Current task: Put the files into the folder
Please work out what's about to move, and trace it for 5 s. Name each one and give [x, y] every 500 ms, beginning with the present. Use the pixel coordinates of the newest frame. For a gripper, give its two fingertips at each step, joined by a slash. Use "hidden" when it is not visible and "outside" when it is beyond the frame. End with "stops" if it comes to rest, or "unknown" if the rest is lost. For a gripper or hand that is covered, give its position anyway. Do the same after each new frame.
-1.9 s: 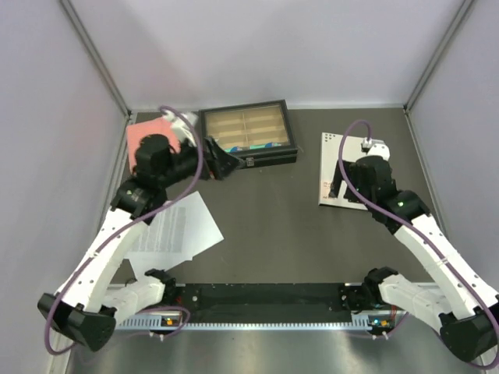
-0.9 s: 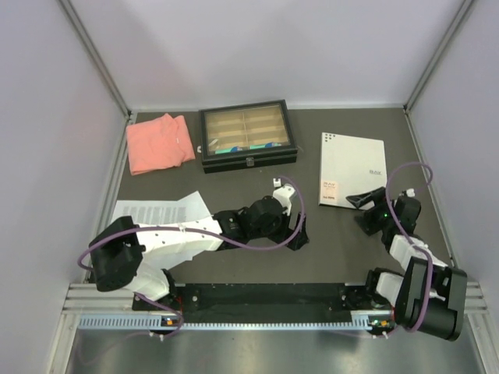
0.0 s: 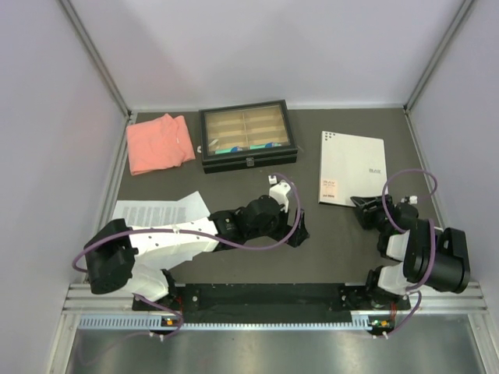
white folder with black interior: [353, 171] [352, 165] [352, 159] [355, 151] [351, 157] stops
robot's left gripper: [286, 224]/[308, 234] [284, 226]/[306, 236] [287, 226]/[310, 236] [283, 219]/[308, 230] [293, 206]/[319, 216] [315, 185]/[334, 190] [329, 162]/[343, 165] [328, 169]/[340, 172] stops
robot's right gripper: [353, 197]/[355, 207] [358, 193]/[359, 201] [357, 194]/[357, 195] [362, 181]/[362, 181] [369, 186]/[370, 187] [358, 187]/[363, 201] [356, 183]/[359, 198] [355, 183]/[357, 197] [357, 181]/[356, 193] [357, 178]/[354, 189] [347, 180]/[347, 182]

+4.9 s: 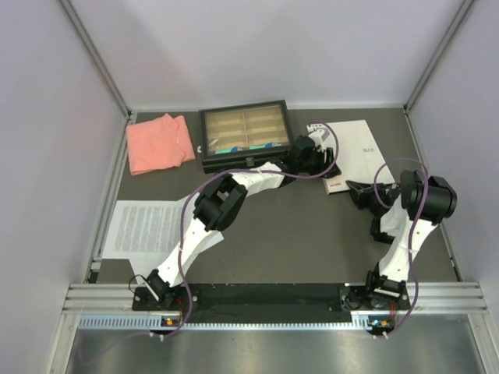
white folder with black interior: [350, 155] [356, 152] [347, 166] [325, 186] [320, 204] [316, 208] [312, 210] [311, 211] [305, 211] [300, 212] [297, 214]
robot's left gripper: [329, 171]/[340, 173] [310, 172]/[329, 176] [267, 175]/[291, 174] [226, 184]/[250, 172] [232, 190]/[253, 174] [243, 199]/[261, 187] [250, 201]/[254, 199] [248, 204]/[249, 204] [241, 205]/[242, 205] [210, 209]/[228, 206] [258, 186]/[267, 184]
robot's right gripper: [347, 180]/[347, 182] [352, 167]/[352, 168] [343, 193]/[343, 193] [310, 210]/[311, 210] [295, 231]/[296, 231] [291, 239]/[291, 239] [277, 256]/[298, 243] [304, 227]/[330, 225] [317, 217]/[338, 222] [314, 217]/[332, 221] [323, 207]/[342, 214]

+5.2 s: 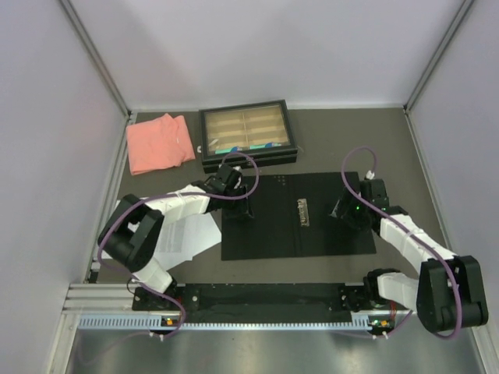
robot's left gripper: [243, 217]/[252, 216] [260, 205]/[269, 203] [293, 201]/[299, 201] [292, 199]/[297, 198] [294, 198]/[303, 198] [297, 198]/[301, 198] stops
robot's right gripper: [331, 213]/[349, 223] [319, 211]/[337, 218] [309, 221]/[313, 222] [308, 223]/[311, 224] [308, 223]/[311, 224] [306, 223]/[309, 224] [306, 222]/[307, 223] [304, 218]/[306, 219] stops

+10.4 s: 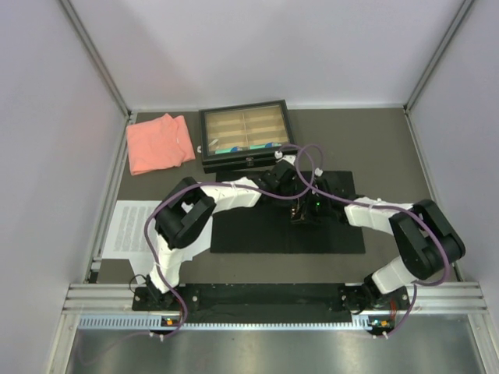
robot's left gripper: [289, 201]/[297, 202] [281, 199]/[288, 200] [273, 211]/[273, 211] [272, 210]/[272, 210] [274, 211]/[274, 211] [275, 213]/[275, 213] [275, 213]/[275, 213] [276, 214]/[276, 214] [277, 215]/[277, 215] [252, 198]/[267, 197] [166, 206]/[186, 190]
robot's right gripper: [293, 220]/[294, 220] [292, 219]/[293, 219] [293, 218]/[293, 219] [294, 218]/[294, 218] [296, 209]/[297, 209] [283, 203]/[297, 206] [276, 204]/[291, 207] [274, 185]/[283, 187] [271, 179]/[283, 181] [287, 187]/[310, 188] [212, 193]/[231, 185]

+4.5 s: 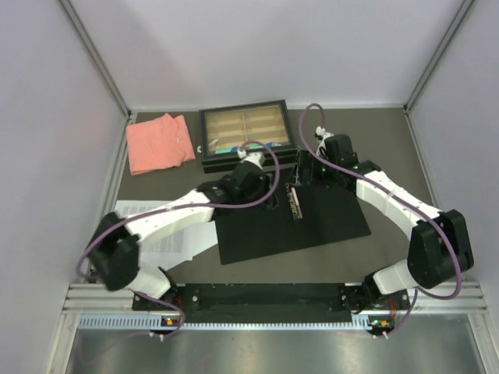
printed paper sheet: [150, 230] [150, 230] [150, 230] [150, 230] [150, 230] [150, 229] [150, 229] [151, 229] [151, 229] [157, 230] [217, 206]
robot's left gripper: [262, 203]/[276, 203] [168, 205]/[188, 189] [164, 231]/[175, 213] [173, 245]/[182, 228] [174, 246]/[182, 231] [174, 246]/[182, 231] [174, 246]/[182, 231] [174, 246]/[182, 231] [174, 246]/[182, 231] [177, 239]/[189, 223] [189, 190]/[202, 181]
robot's right gripper: [288, 181]/[310, 182] [221, 196]/[242, 189] [185, 193]/[199, 184] [184, 203]/[194, 196] [184, 207]/[193, 200] [182, 214]/[191, 209] [177, 212]/[188, 215] [181, 214]/[193, 220] [179, 207]/[183, 209] [181, 210]/[182, 210] [235, 175]/[235, 174]

